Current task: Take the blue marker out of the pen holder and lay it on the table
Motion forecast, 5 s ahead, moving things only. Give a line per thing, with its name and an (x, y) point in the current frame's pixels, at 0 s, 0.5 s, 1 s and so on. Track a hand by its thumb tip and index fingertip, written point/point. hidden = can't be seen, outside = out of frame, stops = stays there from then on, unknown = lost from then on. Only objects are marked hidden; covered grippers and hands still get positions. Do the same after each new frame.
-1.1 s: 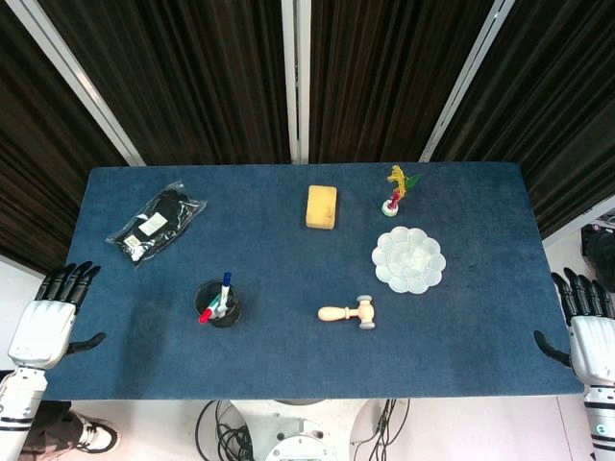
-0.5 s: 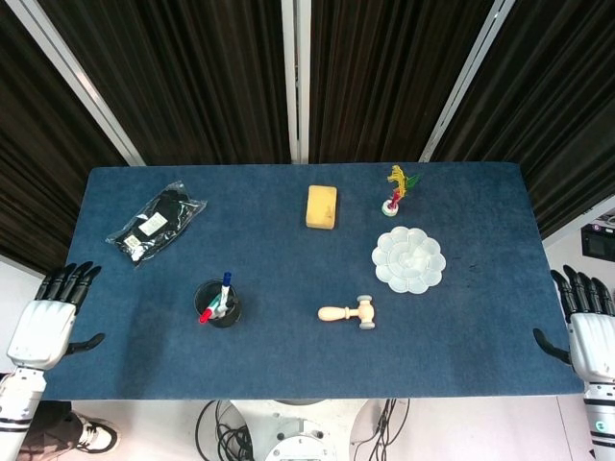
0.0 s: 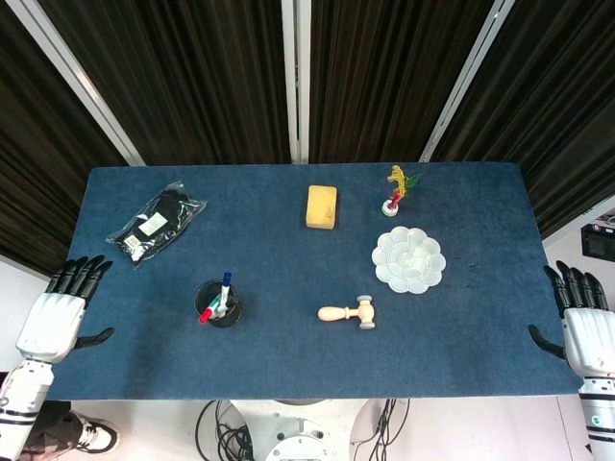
blue-capped white marker: (225, 292) (225, 292) (225, 292) (225, 292) (225, 292) (225, 292) (225, 292) (225, 292) (225, 293) (226, 289) (217, 266)
left robot hand: (113, 329)/(111, 262) (165, 309)/(184, 245) (211, 288)/(243, 245) (224, 279)/(245, 254) (211, 286)/(236, 262) (215, 287)/(233, 269) (221, 286)/(229, 275) (222, 285)/(228, 277) (222, 285)/(227, 277) (221, 284)/(227, 274) (208, 260)/(211, 248)
right robot hand: (530, 326)/(545, 266) (532, 327)/(547, 267) (534, 326)/(550, 266) (537, 326)/(553, 266) (538, 326)/(555, 267) (538, 327)/(555, 267) (538, 327)/(555, 268) (538, 327)/(554, 268) (540, 327)/(557, 268) stops

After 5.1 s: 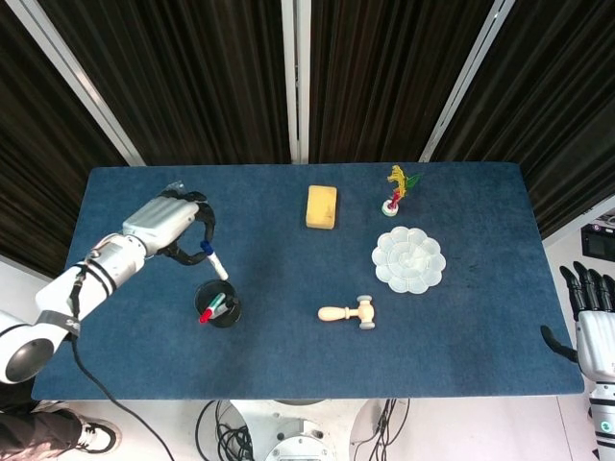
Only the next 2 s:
blue-capped white marker: (214, 260) (175, 256) (163, 267) (202, 268) (202, 268)
left robot hand: (205, 255)/(208, 242) (164, 251)/(168, 237) (158, 262)/(161, 250) (184, 263)/(199, 206) (143, 266)/(141, 208)
right robot hand: (543, 327)/(561, 267) (537, 327)/(554, 268) (536, 328)/(553, 269) (536, 328)/(552, 269) (530, 332)/(541, 274)

